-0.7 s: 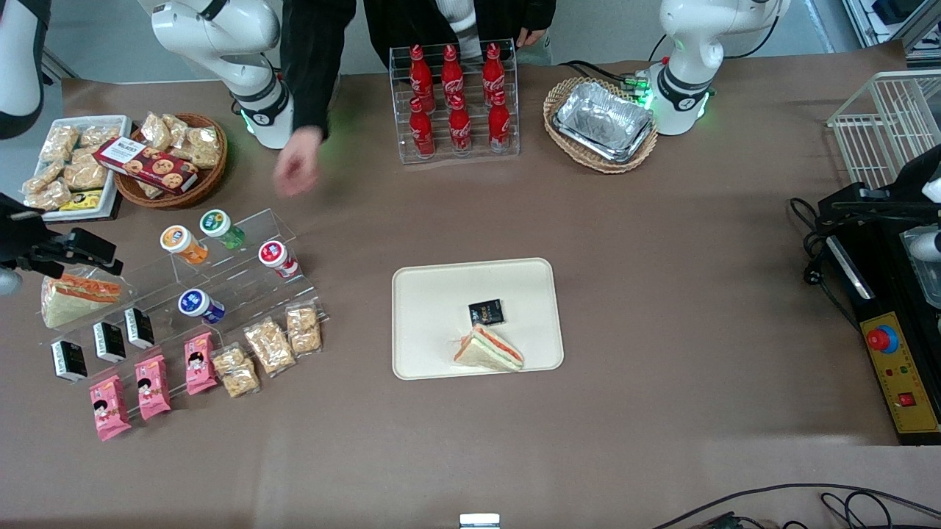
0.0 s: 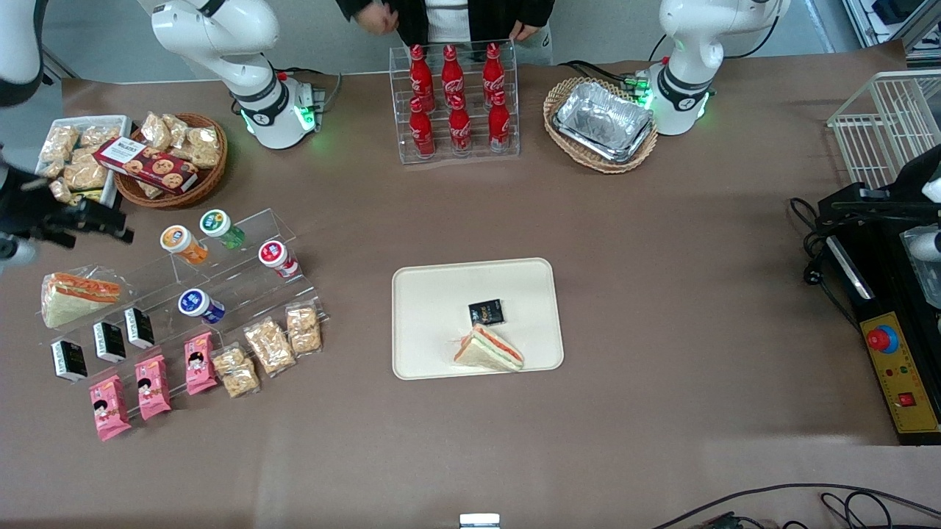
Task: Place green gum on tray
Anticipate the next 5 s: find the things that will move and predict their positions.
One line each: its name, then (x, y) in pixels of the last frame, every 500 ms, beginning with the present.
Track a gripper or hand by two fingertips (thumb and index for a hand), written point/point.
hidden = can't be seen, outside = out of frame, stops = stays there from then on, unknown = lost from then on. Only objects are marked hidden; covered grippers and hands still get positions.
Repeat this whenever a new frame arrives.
green gum bottle: (222, 228) (222, 228) (222, 228) (222, 228) (222, 228) (222, 228) (222, 228) (210, 217) (175, 186) (242, 184) (342, 214)
human hand on the left: (394, 16)/(388, 29) (393, 37)/(388, 48) (392, 51)/(388, 60) stops
gripper: (78, 244)/(130, 239) (116, 166)/(166, 158) (147, 194)/(192, 187) (181, 223)/(223, 218) (192, 227)/(232, 223) (197, 227)/(237, 223) (204, 231)/(236, 227) (206, 231)/(231, 228) (151, 182)/(181, 178) (209, 173)/(240, 172) (333, 203)/(363, 206)

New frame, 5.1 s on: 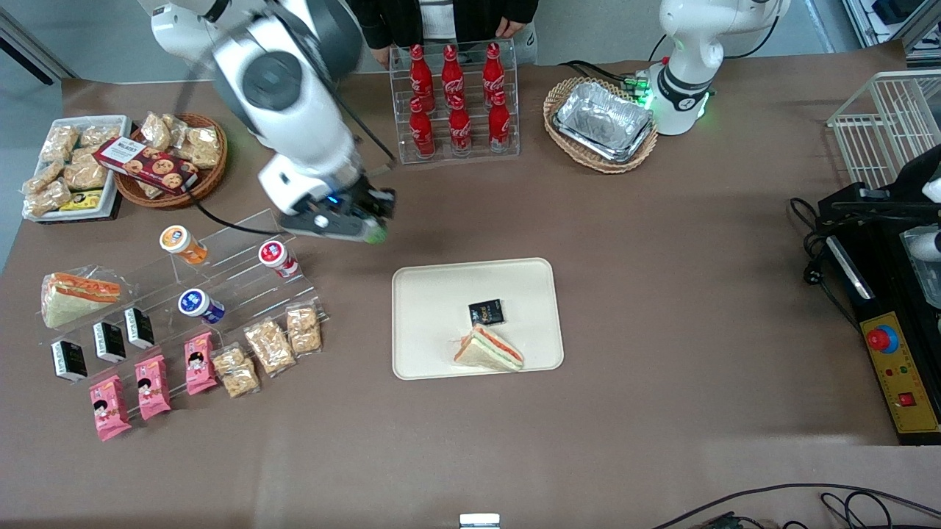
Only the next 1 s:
gripper: (353, 218)/(383, 221) (398, 278)/(424, 282) (409, 300)/(432, 303)

